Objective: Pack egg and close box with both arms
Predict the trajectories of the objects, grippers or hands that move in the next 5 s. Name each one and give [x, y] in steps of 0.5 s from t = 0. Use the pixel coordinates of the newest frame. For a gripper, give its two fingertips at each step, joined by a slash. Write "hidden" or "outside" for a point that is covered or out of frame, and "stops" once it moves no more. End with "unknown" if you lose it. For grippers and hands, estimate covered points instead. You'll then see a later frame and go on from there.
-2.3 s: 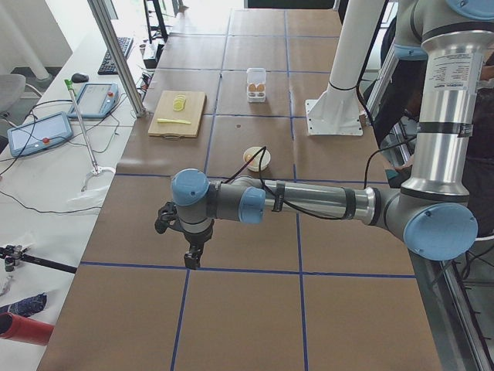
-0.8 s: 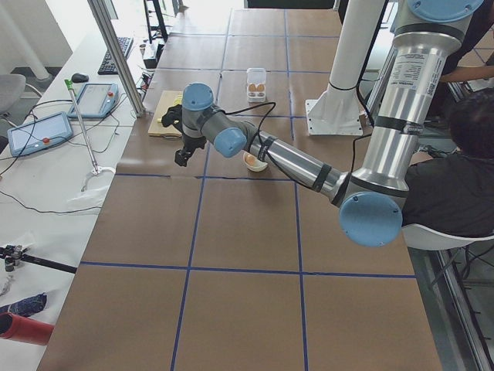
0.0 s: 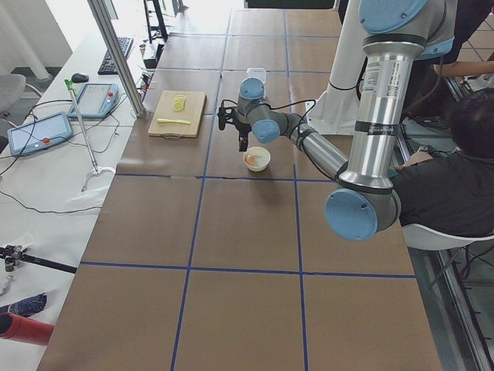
brown egg: [250, 159] [250, 159] [250, 159] [250, 159] [249, 159] [249, 160] [249, 160] [249, 159] [249, 151] [250, 130] [251, 109]
robot's left gripper: [241, 151]/[241, 133] [253, 158]/[251, 142] [254, 163]/[252, 148] [254, 164]/[252, 150] [254, 166]/[252, 152] [253, 167]/[251, 153] [252, 168]/[251, 155] [252, 167]/[250, 157] [254, 163]/[252, 152] [260, 156]/[259, 145] [254, 119]/[252, 107]

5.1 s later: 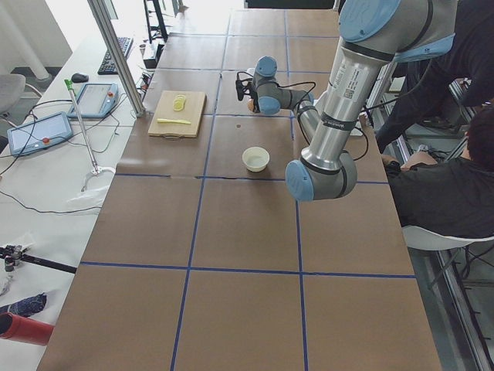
brown egg: [252, 105] [254, 101] [256, 96] [259, 91] [260, 92] hidden hidden hidden hidden hidden hidden
robot's left gripper: [254, 113]/[253, 101] [261, 94]/[259, 82] [260, 92]/[258, 81] [262, 94]/[259, 80] [261, 91]/[259, 74] [250, 94]/[249, 77] [232, 102]/[234, 85] [215, 117]/[222, 102] [196, 131]/[208, 117] [190, 136]/[203, 123] [189, 145]/[203, 132]
robot's right gripper: [247, 4]/outside [247, 4]/outside [247, 4]/outside [247, 4]/outside [247, 4]/outside [246, 6]/[246, 2] [245, 23]/[246, 19] [252, 53]/[253, 51] [260, 68]/[261, 67] [261, 81]/[261, 81] [257, 84]/[257, 83]

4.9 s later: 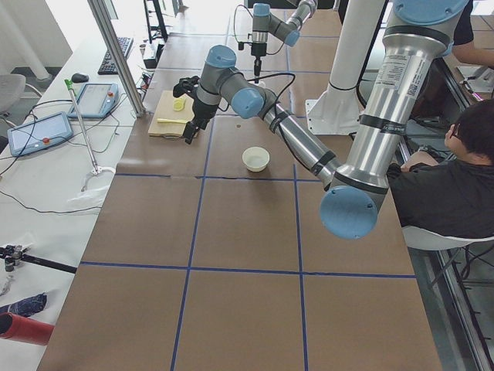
robot's left gripper: [188, 143]/[202, 130] [185, 176]/[201, 163] [168, 228]/[189, 211] [182, 265]/[202, 243] [187, 278]/[206, 255] [192, 286]/[210, 262] [194, 290]/[212, 265] [193, 289]/[211, 264] [193, 288]/[210, 263] [194, 282]/[207, 256] [199, 267]/[210, 241]
robot's right gripper: [257, 84]/[258, 84] [242, 67]/[243, 65] [231, 39]/[229, 31] [238, 10]/[234, 3] [249, 5]/outside stops

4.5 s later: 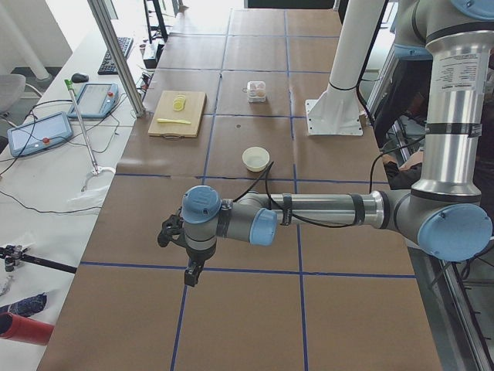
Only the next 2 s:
robot's left gripper: [195, 281]/[207, 255] [199, 266]/[211, 240] stops

